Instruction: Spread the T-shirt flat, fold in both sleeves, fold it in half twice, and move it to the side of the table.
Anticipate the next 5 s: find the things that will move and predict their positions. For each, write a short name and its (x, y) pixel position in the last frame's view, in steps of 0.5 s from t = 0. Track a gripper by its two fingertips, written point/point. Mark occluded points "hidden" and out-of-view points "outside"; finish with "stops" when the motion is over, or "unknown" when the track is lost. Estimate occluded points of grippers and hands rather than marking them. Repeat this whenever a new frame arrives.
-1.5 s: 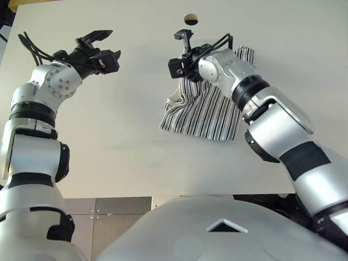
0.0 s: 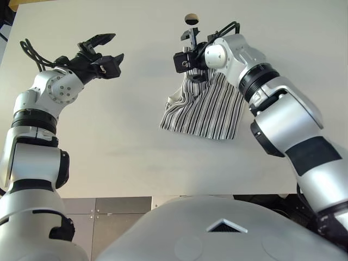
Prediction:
black and white striped T-shirt: (209, 92) (201, 94) (196, 95) (196, 95) (196, 95) (196, 95) (196, 95) (196, 95) (199, 100) (212, 131) (214, 136)
left gripper: (115, 34)/(123, 54) (118, 36)/(126, 56) (123, 27)/(130, 49) (145, 36)/(148, 58) (159, 113)/(151, 123) (167, 123)/(158, 133) (175, 132)/(166, 139) (175, 136)/(169, 141) (177, 139)/(173, 142) (181, 175)/(179, 178) (186, 161)/(184, 165)
right gripper: (188, 78)/(181, 39) (174, 82)/(170, 44) (156, 68)/(156, 31) (149, 37)/(156, 1) (213, 82)/(229, 94) (221, 107)/(238, 130) (214, 110)/(231, 133) (216, 119)/(229, 134) (220, 132)/(224, 137) (243, 164)/(246, 168) (250, 157)/(252, 164)

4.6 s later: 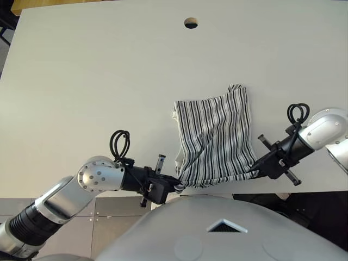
black and white striped T-shirt: (215, 139) (214, 135) (214, 136) (213, 138) (207, 139) (207, 140) (207, 140) (207, 140) (207, 140) (200, 150) (200, 115)
left gripper: (182, 183)/(181, 187) (186, 155)/(185, 160) (186, 165)/(181, 179) (193, 169)/(183, 182) (176, 151)/(169, 164) (179, 174)/(170, 185) (188, 170)/(177, 183) (189, 174)/(182, 181) (190, 177)/(185, 179) (183, 182)/(181, 187) (167, 120)/(167, 127)
right gripper: (249, 171)/(252, 176) (250, 153)/(252, 161) (247, 154)/(249, 161) (242, 155)/(244, 163) (238, 158)/(241, 165) (237, 159)/(239, 167) (235, 162)/(237, 170) (235, 163)/(237, 171) (235, 163)/(237, 171) (238, 165)/(242, 173) (225, 105)/(228, 97)

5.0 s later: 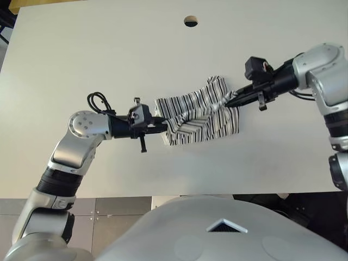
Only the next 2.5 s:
black and white striped T-shirt: (200, 115) (196, 92) (201, 82) (202, 79) (204, 74) (268, 74)
left gripper: (167, 120)/(167, 127) (162, 91)/(162, 96) (159, 73)/(157, 79) (140, 38)/(128, 38) (136, 6)/(117, 6) (129, 0)/(108, 0)
right gripper: (225, 105)/(228, 97) (218, 75)/(223, 68) (228, 66)/(237, 57) (212, 55)/(223, 37) (203, 70)/(207, 47) (269, 78)/(275, 56)

